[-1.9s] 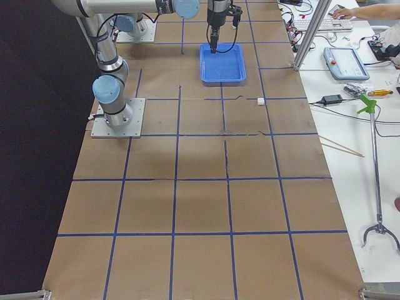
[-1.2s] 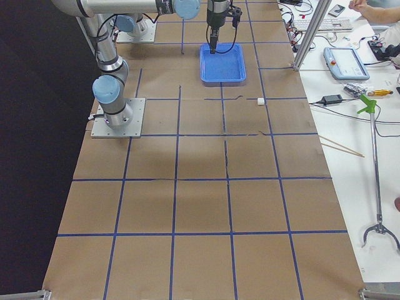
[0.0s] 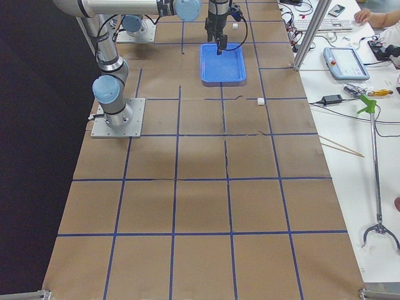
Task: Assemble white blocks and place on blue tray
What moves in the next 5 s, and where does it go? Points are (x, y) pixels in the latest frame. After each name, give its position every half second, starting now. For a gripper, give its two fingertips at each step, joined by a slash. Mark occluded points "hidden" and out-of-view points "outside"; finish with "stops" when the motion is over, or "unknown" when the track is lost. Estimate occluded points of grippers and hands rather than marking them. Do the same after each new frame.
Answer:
white block: (235, 26) hidden hidden hidden hidden (235, 26) (236, 25) (234, 29) (230, 39) (227, 47) (223, 54)
robot's left gripper: outside/(220, 3) (234, 7)/(223, 10) (241, 14)/(229, 15) (243, 19)/(231, 20) (241, 24)/(229, 25) (241, 26)/(229, 26) (237, 27)/(233, 27) (239, 23)/(234, 23) (237, 35)/(231, 35) (227, 51)/(221, 50) (223, 59)/(218, 59)
robot's right gripper: (211, 42)/(218, 55) (211, 52)/(227, 60) (230, 68)/(249, 72) (257, 74)/(277, 75) (260, 77)/(278, 77) (254, 85)/(271, 85) (255, 95)/(271, 93) (252, 99)/(267, 98) (250, 100)/(265, 99) (251, 102)/(266, 101) (256, 102)/(262, 101)

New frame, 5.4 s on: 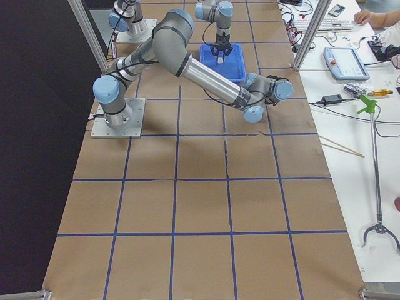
robot's left gripper: (223, 60)/(218, 60) (226, 59)/(215, 59) (227, 48)/(213, 48) (219, 21)/(204, 20) (212, 4)/(196, 4) outside/(200, 2) outside/(213, 0) outside outside outside outside
robot's right gripper: (258, 101)/(264, 100) (259, 93)/(265, 92) (246, 83)/(253, 83) (241, 80)/(247, 80) (229, 73)/(236, 73) (226, 61)/(232, 61) (224, 58)/(230, 58) (221, 63)/(227, 63) (219, 64)/(224, 64) (217, 63)/(222, 63) (215, 64)/(221, 64)

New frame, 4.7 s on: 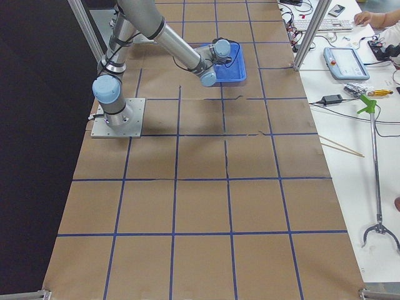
robot's right gripper: (216, 63)/(221, 63) (215, 64)/(220, 64) (215, 64)/(220, 64) (216, 64)/(221, 64) (216, 64)/(221, 64) (216, 64)/(221, 64) (215, 64)/(222, 64) (216, 64)/(222, 64) (216, 63)/(224, 63) (221, 57)/(235, 59) (217, 60)/(231, 66)

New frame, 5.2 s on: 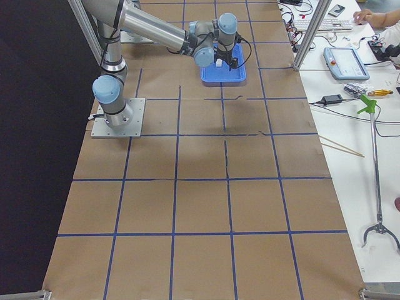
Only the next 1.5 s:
robot's right gripper: (216, 64)/(229, 73) (215, 64)/(220, 76) (214, 48)/(214, 61) (214, 43)/(212, 55)

